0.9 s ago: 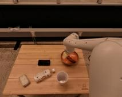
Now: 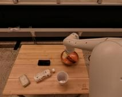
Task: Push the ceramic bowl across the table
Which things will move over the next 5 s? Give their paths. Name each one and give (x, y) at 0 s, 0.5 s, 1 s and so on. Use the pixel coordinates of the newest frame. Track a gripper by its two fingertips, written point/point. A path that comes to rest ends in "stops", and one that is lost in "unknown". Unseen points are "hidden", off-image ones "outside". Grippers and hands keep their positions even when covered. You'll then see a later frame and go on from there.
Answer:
orange-brown ceramic bowl: (70, 58) (70, 58) (70, 58) (70, 58) (70, 58) (70, 58) (70, 58) (70, 58) (68, 58) (65, 59) (61, 58)
brown snack bar: (71, 59) (71, 59) (71, 59) (71, 59) (71, 59) (71, 59) (71, 59) (71, 59) (69, 60) (66, 60) (62, 59)
robot's right gripper: (63, 58)/(72, 51) (63, 58)/(72, 51) (63, 58)/(72, 51) (63, 58)/(72, 51) (65, 56)/(73, 49) (65, 57)/(73, 49) (64, 58)/(71, 51) (63, 60)/(70, 52) (61, 60)/(68, 52) (58, 61)/(64, 53) (55, 60)/(60, 52)

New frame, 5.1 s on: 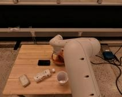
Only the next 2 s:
orange-brown ceramic bowl: (60, 57) (57, 56) (54, 56) (53, 56) (53, 56)
black rectangular packet: (44, 63) (44, 63) (42, 64) (40, 64) (40, 64)
brown snack bar: (62, 59) (58, 58) (56, 58) (55, 58) (55, 58)
robot's right gripper: (54, 60)/(60, 52) (50, 59)/(56, 51) (47, 60)/(52, 51) (46, 59)/(50, 51) (49, 56)/(54, 48)

